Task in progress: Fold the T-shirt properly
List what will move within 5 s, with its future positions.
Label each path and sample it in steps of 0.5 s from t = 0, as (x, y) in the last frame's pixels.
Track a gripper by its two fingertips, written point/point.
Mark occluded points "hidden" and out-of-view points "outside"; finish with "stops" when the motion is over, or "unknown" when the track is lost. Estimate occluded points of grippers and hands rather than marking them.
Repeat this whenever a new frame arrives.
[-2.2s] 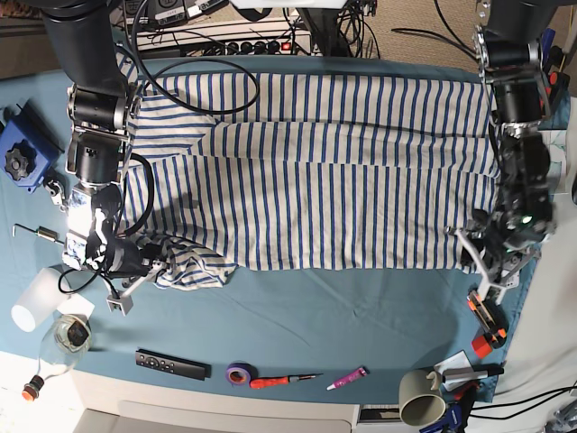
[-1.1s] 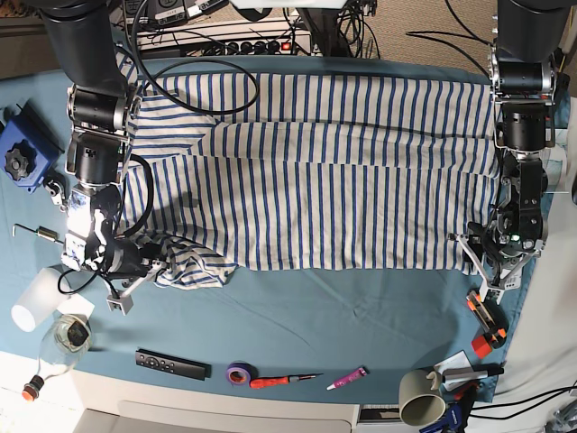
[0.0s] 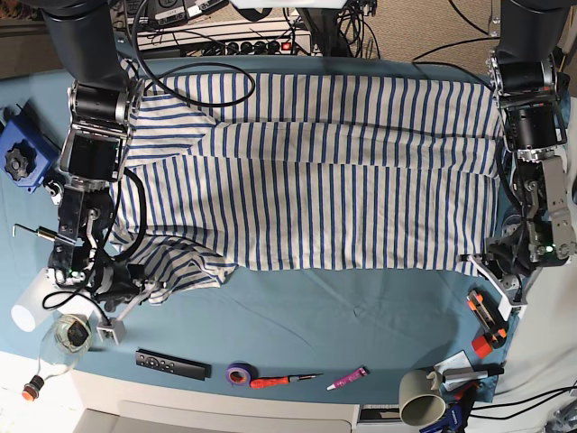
blue and white striped T-shirt: (303, 175) (303, 174) (300, 168) (298, 150) (298, 146) stops
robot's left gripper: (481, 273)/(480, 273) (485, 259)/(484, 259) (497, 237)/(496, 237) (510, 204)/(509, 204) (531, 189)/(530, 188) (530, 178)/(529, 178) stops
robot's right gripper: (149, 282)/(149, 282) (145, 268)/(145, 268) (126, 223)/(125, 223) (100, 191)/(99, 191) (67, 168)/(66, 168) (69, 174)/(69, 174) (95, 193)/(80, 194) (131, 198)/(117, 198) (137, 194)/(127, 194) (128, 213)/(127, 213) (102, 194)/(100, 194)

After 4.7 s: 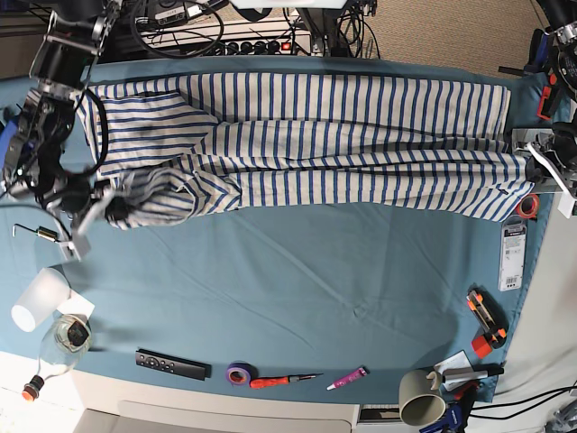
robot's left gripper: (530, 182)/(528, 182) (529, 182)/(528, 182) (530, 183)/(528, 183) (530, 183)/(528, 182) (530, 183)/(528, 183) (530, 185)/(529, 185) (530, 185)/(529, 185) (530, 185)/(529, 185) (530, 183)/(528, 183) (525, 155)/(524, 155) (520, 130)/(518, 130)
robot's right gripper: (124, 202)/(123, 202) (91, 195)/(89, 195) (117, 170)/(108, 171) (102, 171)/(92, 173) (130, 151)/(113, 157) (123, 171)/(105, 176) (101, 175)/(98, 176) (116, 169)/(115, 169) (112, 138)/(111, 139) (59, 125)/(59, 126) (46, 110)/(45, 110)

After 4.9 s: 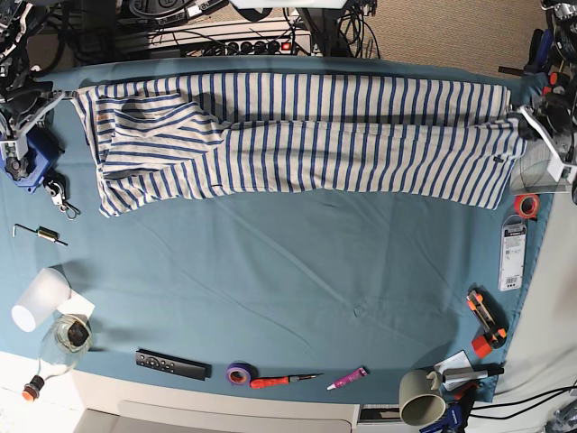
robot's left gripper: (522, 136)/(520, 136) (498, 115)/(496, 115) (512, 109)/(511, 108) (519, 102)/(504, 100) (536, 124)/(506, 120) (522, 145)/(494, 142) (513, 125)/(488, 126) (504, 124)/(490, 125) (499, 123)/(496, 124) (504, 138)/(501, 138) (468, 155)/(465, 153)
robot's right gripper: (51, 110)/(50, 110) (43, 110)/(42, 110) (43, 112)/(43, 112) (48, 115)/(48, 115) (49, 115)/(48, 115) (49, 115)/(48, 115) (49, 119)/(48, 119) (49, 119)/(48, 119) (48, 120)/(48, 120) (73, 125)/(72, 125) (147, 135)/(147, 135)

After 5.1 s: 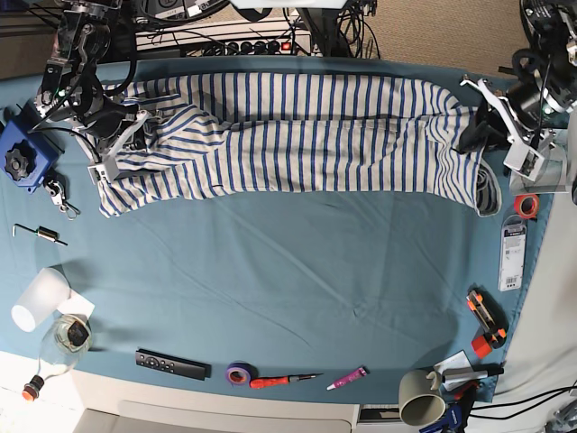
blue and white striped T-shirt: (290, 138) (266, 138) (241, 137) (224, 137) stops
robot's left gripper: (463, 153)/(460, 151) (344, 129)/(342, 126) (269, 127)/(266, 124) (237, 124)/(234, 120) (230, 122)/(227, 118) (232, 127)/(217, 110) (294, 141)/(293, 140) (305, 128)/(304, 127) (305, 128)/(304, 127) (307, 129)/(306, 128) (302, 127)/(301, 126)
robot's right gripper: (147, 135)/(147, 135) (147, 135)/(146, 135) (147, 135)/(146, 135) (147, 135)/(146, 135) (147, 135)/(146, 135) (147, 135)/(146, 135) (146, 137)/(146, 138) (154, 144)/(154, 144) (75, 158)/(74, 157) (49, 147)/(42, 145) (59, 143)/(44, 139)

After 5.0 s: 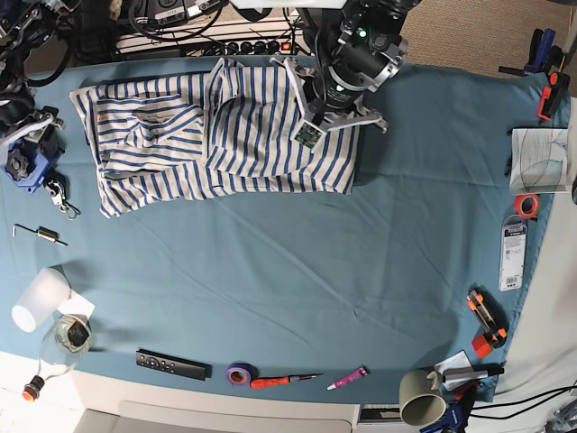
blue and white striped T-shirt: (224, 134) (224, 134) (224, 134) (225, 134) (231, 135) (243, 136) (264, 138) (284, 140) (294, 139) (300, 137) (296, 139)
robot's left gripper: (302, 127)/(301, 126) (301, 126)/(300, 126) (301, 126)/(300, 126) (301, 126)/(300, 126) (301, 126)/(300, 126) (303, 129)/(302, 128) (389, 116)/(388, 116) (444, 115)/(442, 115) (450, 115)/(449, 115) stops
robot's right gripper: (59, 143)/(44, 139) (91, 148)/(79, 146) (117, 143)/(104, 141) (129, 149)/(126, 148) (141, 168)/(138, 169) (173, 169)/(170, 171) (248, 158)/(245, 161) (321, 159)/(319, 162) (349, 135)/(348, 139) (373, 134)/(371, 144) (346, 155)/(342, 165)

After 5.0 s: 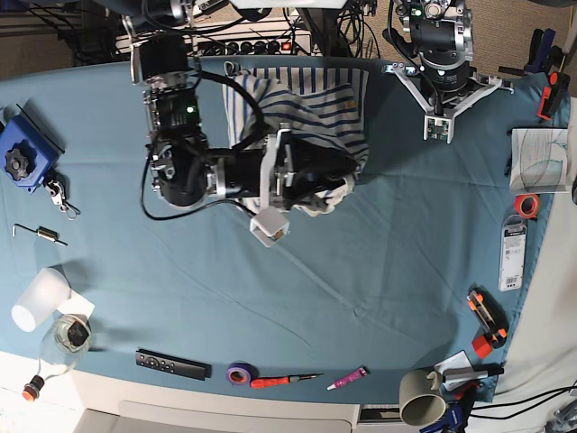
robot's left gripper: (449, 119)/(448, 119) (448, 120)/(447, 120) (446, 121)/(445, 121) (444, 121)/(443, 120) (444, 120)/(443, 120) (417, 126)/(413, 125) (359, 135)/(344, 125) (321, 164)/(307, 151) (310, 154)/(297, 136) (300, 153)/(289, 136) (307, 156)/(305, 154)
robot's right gripper: (346, 155)/(342, 165) (324, 159)/(323, 160) (345, 142)/(344, 143) (358, 120)/(353, 134) (353, 138)/(348, 153) (258, 235)/(245, 241) (121, 220)/(108, 220) (109, 195)/(97, 196) (108, 191)/(96, 191) stops

